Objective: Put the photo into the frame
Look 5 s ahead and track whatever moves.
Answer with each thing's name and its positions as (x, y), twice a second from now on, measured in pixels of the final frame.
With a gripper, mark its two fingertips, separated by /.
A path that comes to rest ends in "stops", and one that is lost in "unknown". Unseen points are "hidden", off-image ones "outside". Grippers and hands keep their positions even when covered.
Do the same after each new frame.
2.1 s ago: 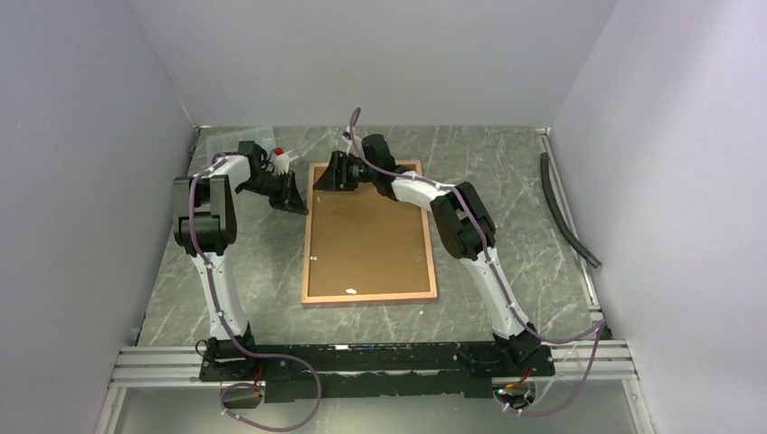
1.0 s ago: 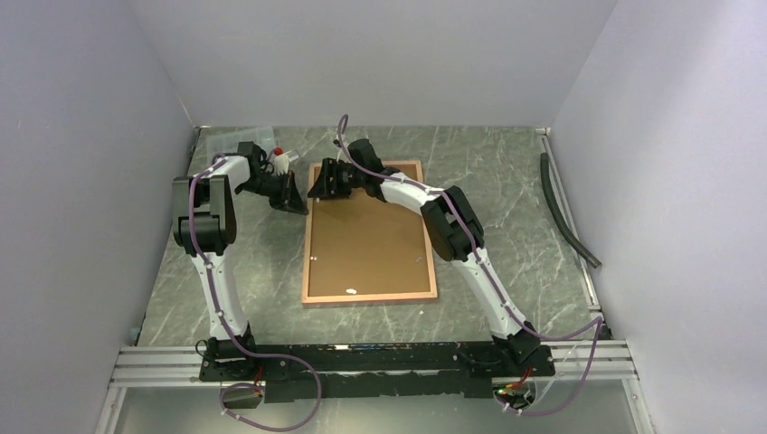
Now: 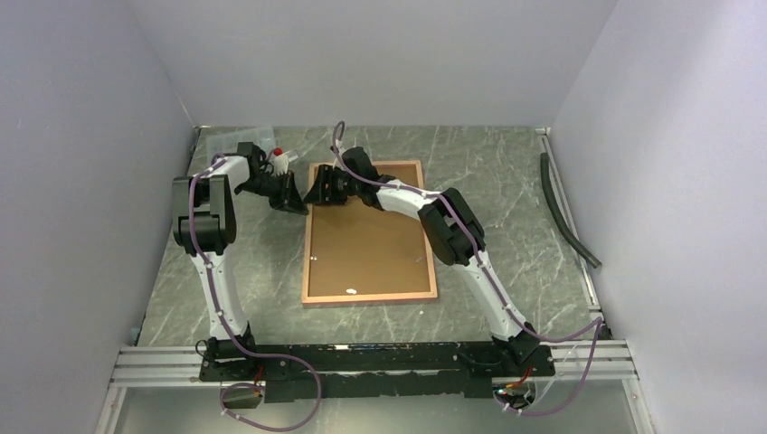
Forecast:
wooden picture frame: (368, 229) (368, 229) (368, 229) (368, 229) (368, 229) (368, 229) (370, 229) (374, 228) (375, 226) (376, 216) (376, 215)
robot's left gripper: (308, 213)/(308, 213) (308, 213)/(308, 213) (308, 213)/(308, 213) (308, 213)/(308, 213) (308, 213)/(308, 213) (307, 213)/(307, 213) (298, 244)/(298, 244) (310, 259)/(311, 259) (332, 281)/(333, 282) (325, 240)/(336, 254) (286, 168)/(302, 174)
robot's right gripper: (306, 202)/(317, 203) (311, 204)/(322, 205) (309, 199)/(321, 201) (307, 197)/(318, 200) (304, 196)/(315, 199) (306, 195)/(322, 199) (404, 140)/(430, 151) (405, 177)/(429, 189) (376, 162)/(400, 171) (394, 156)/(421, 166) (429, 213)/(458, 226)

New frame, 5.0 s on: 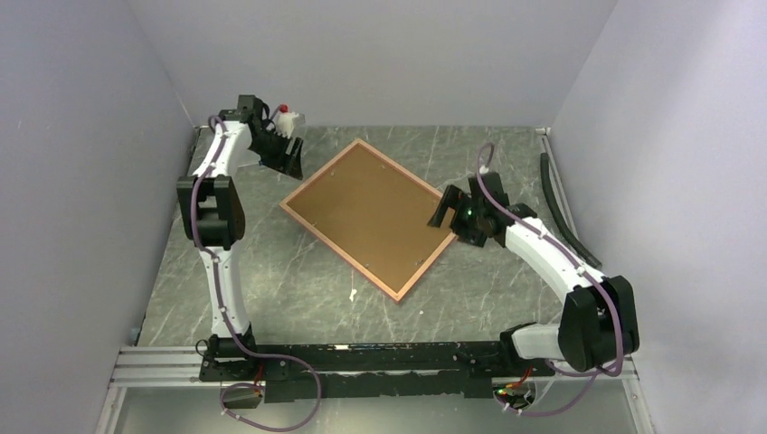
wooden picture frame: (376, 215) (378, 215) (378, 223) (379, 231) (380, 233) (376, 231) (370, 228) stops
robot's left gripper: (288, 172)/(303, 177) (301, 194)/(303, 194) (297, 222)/(297, 222) (294, 227)/(303, 229) (298, 221)/(300, 221) (304, 234)/(304, 234) (314, 249)/(314, 249) (259, 181)/(284, 190) (284, 223)/(288, 223) (292, 220)/(294, 220) (287, 216)/(293, 216)
robot's right gripper: (430, 223)/(458, 237) (422, 239)/(449, 255) (429, 229)/(456, 243) (433, 207)/(460, 222) (442, 203)/(469, 219) (436, 208)/(461, 225) (428, 193)/(453, 208) (423, 178)/(452, 190) (371, 194)/(398, 197) (361, 201)/(387, 204) (361, 212)/(386, 215)

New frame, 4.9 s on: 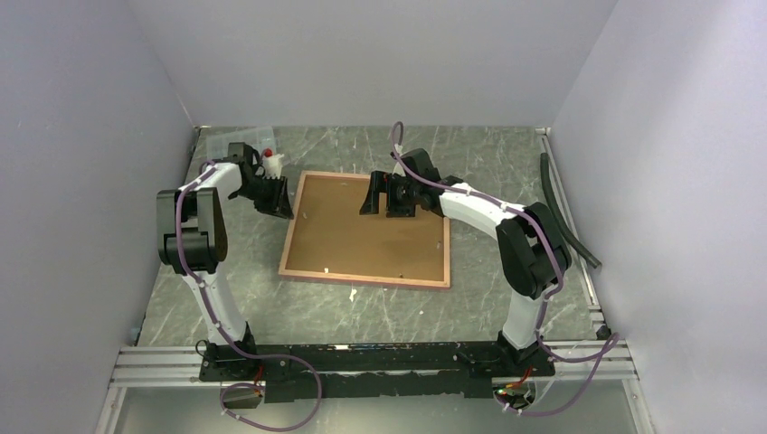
wooden picture frame: (369, 228) (369, 228) (389, 237) stops
robot's left gripper: (288, 216)/(293, 216) (293, 217)/(294, 218) (309, 233)/(310, 233) stops
robot's right gripper: (361, 212)/(386, 215) (357, 213)/(381, 216) (343, 227)/(365, 227) (321, 231)/(341, 229) (312, 231)/(328, 229) (310, 234)/(324, 231) (314, 237)/(329, 235) (313, 239)/(328, 237) (308, 242)/(322, 239) (315, 244)/(329, 242) (324, 237)/(333, 236)

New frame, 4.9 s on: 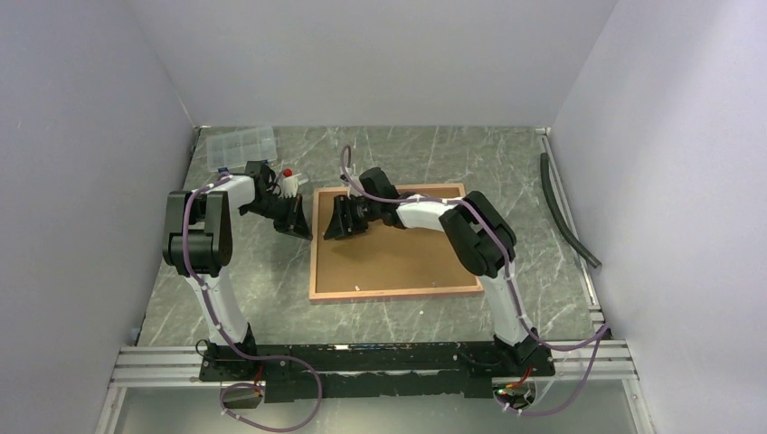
wooden picture frame: (392, 240) (392, 240) (392, 240) (392, 240) (392, 240) (392, 240) (392, 240) (392, 240) (388, 235) (376, 223) (370, 224)
robot's left gripper: (312, 238)/(312, 238) (312, 238)/(312, 238) (312, 238)/(312, 238) (312, 238)/(312, 238) (312, 238)/(312, 238) (312, 238)/(312, 238) (311, 238)/(311, 238) (300, 237)/(300, 237) (310, 252)/(310, 252) (305, 262)/(305, 262) (310, 272)/(323, 280)
robot's right gripper: (325, 238)/(335, 237) (322, 237)/(329, 236) (319, 237)/(325, 237) (319, 236)/(324, 236) (317, 234)/(322, 234) (315, 232)/(321, 232) (315, 230)/(323, 231) (405, 166)/(431, 178) (444, 197)/(469, 213) (408, 164)/(432, 177) (392, 152)/(417, 162)

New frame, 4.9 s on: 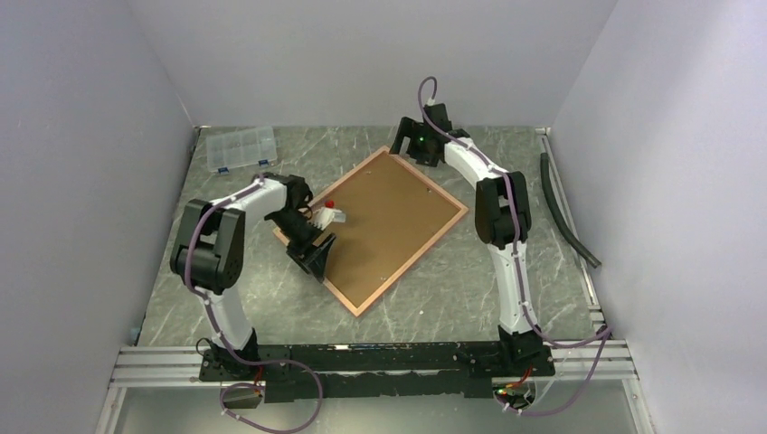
wooden picture frame: (370, 224) (370, 224) (371, 225) (378, 233) (385, 241) stops
robot's left gripper: (310, 271)/(323, 279) (270, 195)/(286, 201) (279, 211)/(287, 213) (296, 234)/(302, 236) (305, 257)/(316, 261) (309, 246)/(315, 247) (315, 255)/(318, 256) stops
robot's right gripper: (392, 152)/(418, 161) (420, 180)/(448, 192) (415, 236)/(441, 251) (416, 228)/(442, 243) (424, 216)/(450, 230) (384, 214)/(411, 220) (339, 244)/(358, 242) (330, 255)/(346, 252) (323, 257)/(334, 254) (319, 256)/(330, 253) (315, 254)/(325, 251)

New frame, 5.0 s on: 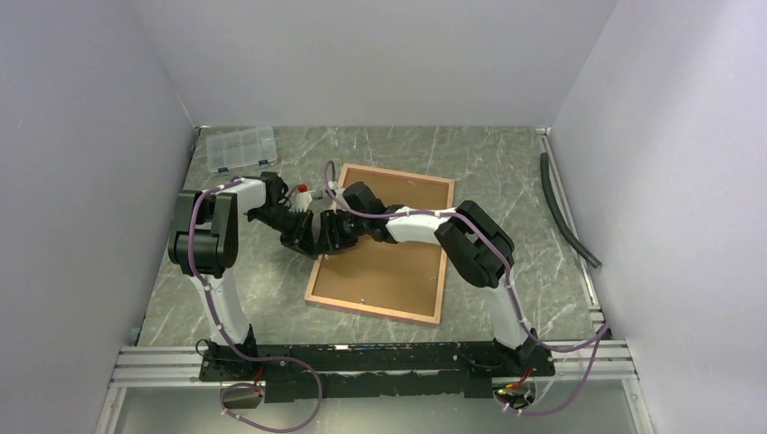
robot's left gripper: (317, 257)/(318, 257) (317, 257)/(318, 257) (317, 257)/(318, 257) (317, 257)/(318, 257) (317, 257)/(317, 257) (317, 257)/(317, 257) (314, 245)/(316, 245) (316, 221)/(323, 221) (324, 220)/(326, 220) (319, 230)/(321, 230) (327, 249)/(328, 250)
robot's right gripper: (315, 253)/(324, 251) (324, 250)/(334, 247) (321, 257)/(328, 255) (320, 257)/(327, 255) (321, 257)/(327, 255) (321, 257)/(326, 255) (332, 230)/(345, 229) (383, 183)/(399, 187) (360, 191)/(375, 196) (440, 160)/(467, 175) (428, 180)/(453, 193)

